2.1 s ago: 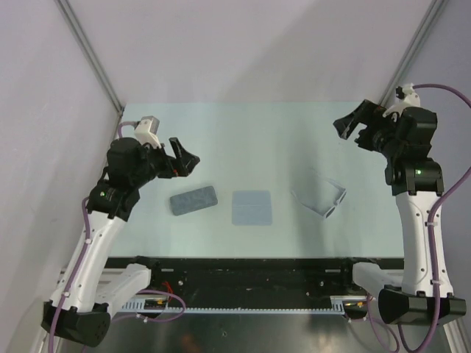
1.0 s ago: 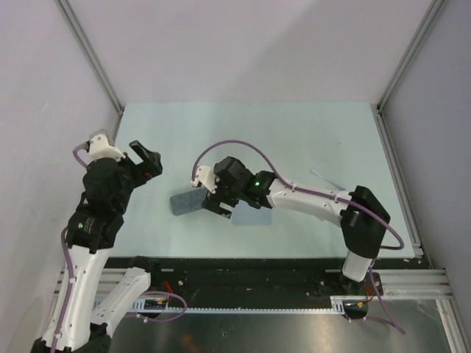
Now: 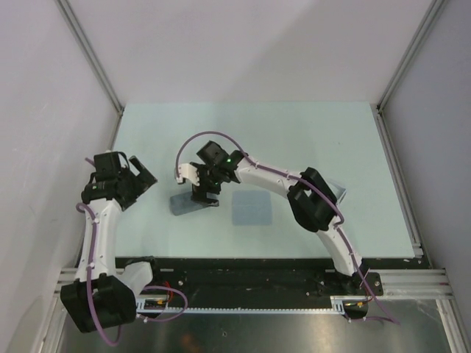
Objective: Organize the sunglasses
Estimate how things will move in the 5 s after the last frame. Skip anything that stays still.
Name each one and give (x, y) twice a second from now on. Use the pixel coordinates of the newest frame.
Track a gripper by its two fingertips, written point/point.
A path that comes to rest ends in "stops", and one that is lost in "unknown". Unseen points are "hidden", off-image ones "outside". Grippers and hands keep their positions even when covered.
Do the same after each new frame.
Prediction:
grey glasses case with green lining: (194, 200) (192, 199) (191, 199) (193, 197) (195, 154) (200, 134) (205, 124) (206, 120) (208, 123) (210, 129) (212, 134)
robot's left gripper: (135, 199)/(154, 182) (139, 203)/(157, 185) (140, 206)/(158, 188) (140, 203)/(159, 186) (151, 187)/(169, 173) (184, 149)/(195, 152) (191, 118)/(197, 136) (202, 110)/(207, 123) (205, 113)/(207, 123) (209, 119)/(210, 128) (210, 124)/(211, 133)
robot's right gripper: (204, 207)/(202, 185) (201, 205)/(200, 184) (202, 205)/(201, 188) (202, 204)/(203, 189) (199, 171)/(209, 159) (208, 126)/(219, 121) (214, 127)/(220, 120) (211, 139)/(214, 131) (212, 140)/(215, 132) (222, 144)/(225, 130) (215, 153)/(221, 134)

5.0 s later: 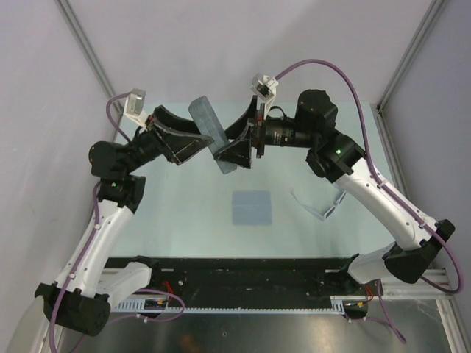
grey glasses case with green lining: (213, 135) (216, 143) (219, 152) (221, 157) (222, 157) (221, 150) (221, 143) (224, 140) (230, 141) (251, 147) (274, 153)
robot's left gripper: (211, 126)/(212, 137) (214, 136)/(215, 149) (216, 144)/(215, 157) (215, 149)/(214, 165) (213, 151)/(211, 169) (209, 149)/(206, 170) (212, 135)/(211, 151) (213, 132)/(214, 143) (207, 135)/(218, 146) (192, 138)/(210, 142) (197, 149)/(215, 151)
robot's right gripper: (215, 154)/(221, 135) (219, 153)/(222, 140) (228, 158)/(227, 145) (233, 161)/(227, 149) (236, 161)/(228, 150) (241, 147)/(241, 147) (236, 147)/(235, 144) (229, 143)/(230, 141) (239, 144)/(241, 142) (263, 146)/(266, 143) (286, 146)/(288, 143)

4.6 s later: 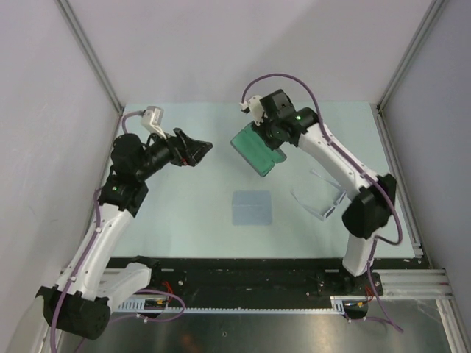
grey glasses case with green lining: (258, 149) (280, 155) (285, 158) (281, 161) (270, 168) stops
robot's left gripper: (193, 141)/(211, 143) (198, 150)/(216, 152) (202, 154)/(219, 156) (203, 154)/(220, 157) (200, 156)/(217, 159) (199, 156)/(217, 158) (198, 156)/(215, 159) (198, 163)/(215, 164) (216, 185)/(228, 182) (227, 184)/(234, 182) (231, 191)/(237, 190)
robot's right gripper: (269, 144)/(271, 141) (287, 146)/(289, 142) (291, 149)/(292, 146) (284, 153)/(285, 150) (275, 158)/(276, 155) (276, 159)/(277, 152) (274, 157)/(279, 143) (268, 144)/(278, 132) (260, 183)/(270, 180) (263, 189)/(270, 188) (264, 191)/(270, 190)

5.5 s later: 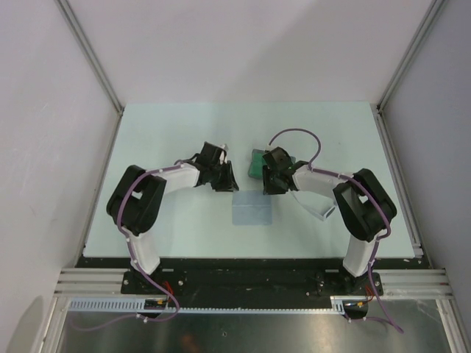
robot's left gripper: (233, 190)/(238, 189) (233, 191)/(239, 190) (232, 191)/(237, 191) (234, 193)/(238, 192) (235, 192)/(235, 192) (235, 193)/(235, 193) (233, 195)/(233, 195) (233, 195)/(233, 195) (233, 198)/(233, 198) (235, 203)/(235, 203) (234, 207)/(234, 207)
robot's right gripper: (265, 193)/(271, 192) (263, 191)/(269, 190) (263, 191)/(268, 190) (264, 190)/(267, 190) (265, 190)/(265, 190) (265, 192)/(265, 192) (265, 193)/(265, 193) (267, 195)/(267, 195) (267, 194)/(267, 194) (267, 200)/(267, 200) (266, 201)/(267, 201)

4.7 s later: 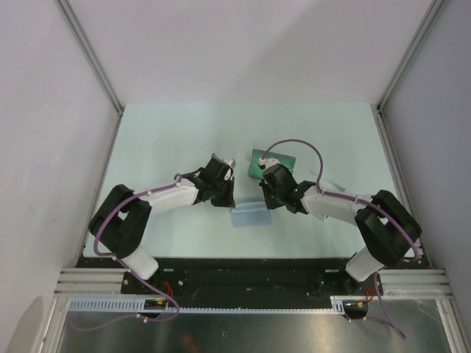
robot's left gripper: (234, 206)/(234, 206) (233, 208)/(234, 208) (235, 212)/(235, 212) (235, 217)/(235, 217) (235, 217)/(235, 217) (235, 217)/(235, 218) (235, 217)/(236, 218) (235, 217)/(236, 218) (236, 216)/(236, 216) (232, 219)/(238, 220) (230, 214)/(241, 217)
robot's right gripper: (267, 201)/(267, 201) (267, 203)/(268, 202) (266, 203)/(268, 202) (267, 202)/(273, 200) (264, 201)/(269, 200) (260, 200)/(264, 199) (260, 207)/(263, 206) (262, 206)/(265, 205) (256, 202)/(260, 200) (251, 207)/(255, 206) (254, 211)/(257, 210)

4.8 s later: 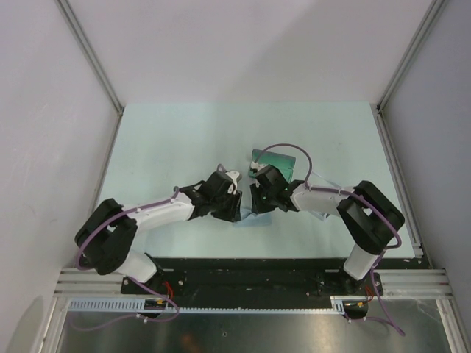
robot's right gripper: (253, 210)/(256, 210) (255, 210)/(260, 208) (258, 211)/(263, 210) (267, 206)/(277, 205) (268, 210)/(276, 210) (268, 214)/(277, 214) (266, 217)/(274, 217) (264, 216)/(270, 216) stops

